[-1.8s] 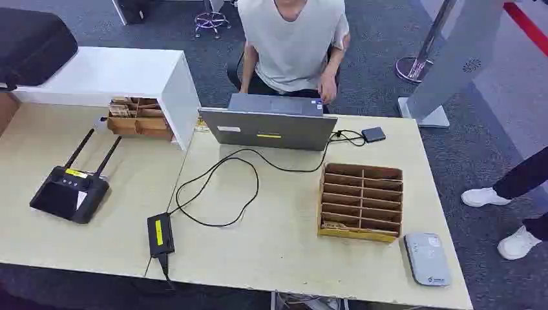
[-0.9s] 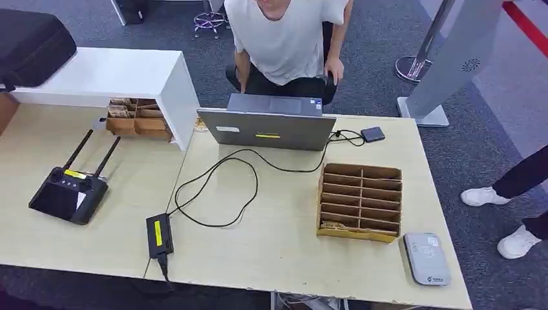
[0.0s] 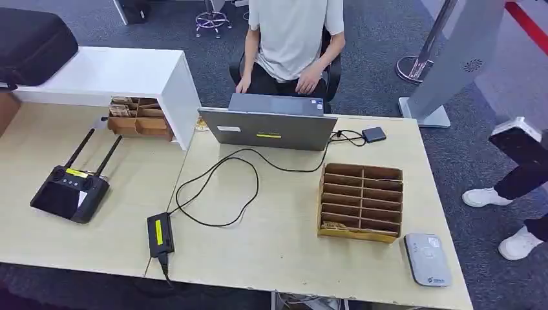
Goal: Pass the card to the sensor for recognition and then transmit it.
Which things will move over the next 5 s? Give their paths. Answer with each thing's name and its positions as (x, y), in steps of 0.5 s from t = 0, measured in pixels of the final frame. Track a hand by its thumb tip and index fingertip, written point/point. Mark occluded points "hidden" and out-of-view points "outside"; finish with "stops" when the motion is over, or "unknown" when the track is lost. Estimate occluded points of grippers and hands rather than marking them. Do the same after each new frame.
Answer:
yellow printed card: (203, 123) (203, 123) (206, 117) (287, 76) (345, 90) (369, 106) (367, 103) (366, 96) (365, 89) stops
robot hand: outside (453, 101)/(465, 37) (419, 102)/(416, 47) (401, 105)/(389, 53) (387, 113)/(369, 58) (376, 117)/(356, 60) (374, 112)/(357, 65) (373, 102)/(362, 74) (372, 92)/(367, 83) stops
human hand on the left: (246, 92)/(241, 97) (228, 103)/(221, 112) (219, 105)/(211, 114) (280, 67)/(286, 65) (328, 86)/(336, 83) (349, 105)/(355, 103) (347, 103)/(354, 102) (347, 99)/(354, 97) (347, 94)/(354, 92) (315, 84)/(317, 86) (283, 74)/(281, 81)
human hand on the right: (300, 81)/(296, 91) (299, 89)/(297, 98) (287, 90)/(283, 98) (283, 88)/(277, 97) (290, 89)/(284, 98) stops

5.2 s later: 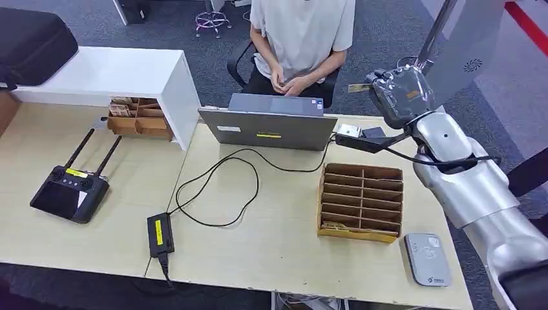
yellow printed card: (364, 87) (369, 87) (399, 87) (448, 93) (479, 103) (484, 106) (474, 107) (463, 108) (456, 120) (448, 133) (444, 150)
robot hand: (372, 92)/(367, 83) (379, 91)/(374, 82) (409, 91)/(405, 82) (458, 97)/(456, 89) (490, 107)/(487, 99) (495, 110)/(493, 101) (486, 111)/(483, 102) (476, 112)/(473, 102) (468, 124)/(463, 114) (459, 136)/(454, 125) (456, 154)/(451, 142)
human hand on the left: (283, 82)/(283, 91) (283, 84)/(283, 94) (285, 86)/(284, 95) (287, 85)/(287, 94) (290, 83)/(290, 93) (291, 84)/(292, 94) (292, 85)/(293, 94) (293, 86)/(295, 95) (294, 86)/(296, 95) stops
human hand on the right: (286, 85)/(284, 95) (283, 84)/(284, 95) (284, 86)/(286, 95) (284, 83)/(287, 94) (290, 80)/(290, 94) (291, 82)/(293, 94) (292, 82)/(294, 95) (293, 83)/(295, 95) (294, 83)/(297, 95) stops

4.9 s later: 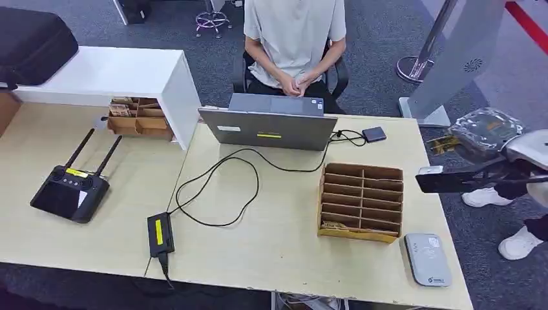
yellow printed card: (444, 145) (448, 171) (467, 213) (474, 216) (476, 218) (472, 230) (466, 249) (454, 267) (442, 280) (438, 282) (447, 245)
robot hand: (456, 148)/(450, 137) (460, 176)/(453, 164) (479, 216)/(473, 205) (486, 219)/(479, 208) (489, 221)/(482, 209) (485, 233)/(477, 221) (478, 252)/(469, 240) (466, 269)/(457, 257) (454, 283)/(445, 271) (450, 284)/(441, 272) (459, 247)/(452, 235)

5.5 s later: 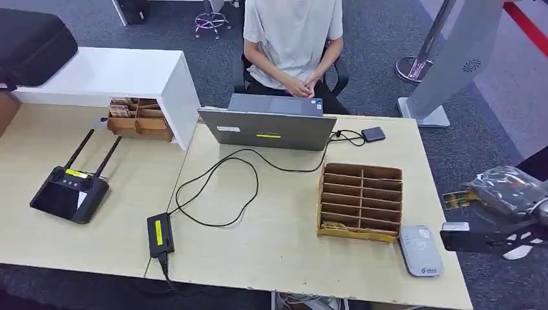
yellow printed card: (459, 199) (457, 185) (394, 164) (330, 148) (311, 138) (323, 124) (335, 104) (348, 84) (343, 81) (335, 82) (326, 82)
robot hand: (472, 200)/(466, 189) (470, 188)/(464, 176) (404, 168)/(398, 158) (340, 151)/(335, 142) (321, 141)/(316, 132) (333, 128)/(328, 119) (346, 109)/(341, 99) (360, 90)/(354, 80) (355, 87)/(349, 77) (346, 87)/(340, 78) (337, 87)/(331, 79)
human hand on the left: (308, 88)/(309, 96) (292, 92)/(289, 101) (269, 96)/(265, 104) stops
human hand on the right: (305, 84)/(308, 93) (313, 85)/(310, 96) (373, 88)/(357, 99) (346, 88)/(326, 98) (326, 93)/(306, 100) (325, 92)/(306, 98) (334, 86)/(316, 91) (343, 79)/(326, 84) (342, 78)/(327, 85) (338, 78)/(327, 87) (335, 79)/(326, 89)

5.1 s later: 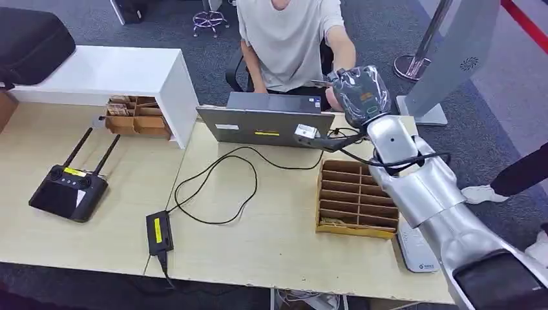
yellow printed card: (325, 82) (321, 83) (320, 83) (325, 86) (324, 82) (317, 70) (309, 59) (250, 63) (213, 99) (206, 115) (202, 122)
robot hand: (336, 87)/(330, 79) (333, 88)/(327, 79) (331, 88)/(326, 79) (337, 92)/(331, 82) (350, 101)/(342, 83) (369, 113)/(358, 82) (387, 125)/(373, 81) (395, 130)/(380, 81) (420, 133)/(406, 88) (485, 144)/(472, 103) (441, 118)/(426, 64)
human hand on the right: (334, 79)/(326, 90) (322, 78)/(309, 80) (317, 78)/(302, 76) (323, 83)/(307, 81) (322, 81)/(306, 81) (315, 73)/(302, 76) (308, 66)/(297, 72) (254, 64)/(250, 70) (219, 95)/(213, 100) (211, 107)/(203, 113) (204, 120)/(194, 126)

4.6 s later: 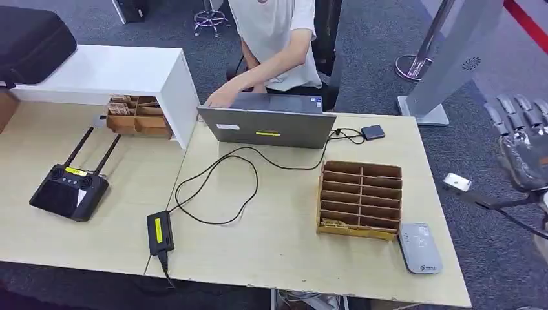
robot hand: (500, 146)/(487, 106) (435, 122)/(420, 69) (411, 139)/(394, 89) (415, 145)/(395, 94) (418, 145)/(396, 94) (418, 144)/(397, 93) (418, 144)/(397, 93) (416, 156)/(389, 104) (421, 168)/(380, 126) (427, 163)/(381, 133) (416, 177)/(372, 130)
human hand on the right: (210, 108)/(202, 114) (204, 120)/(194, 126) (204, 120)/(194, 126) (204, 122)/(193, 129) (203, 122)/(193, 129) (259, 54)/(258, 60) (281, 74)/(279, 81) (293, 86)/(289, 94) (288, 88)/(282, 95) stops

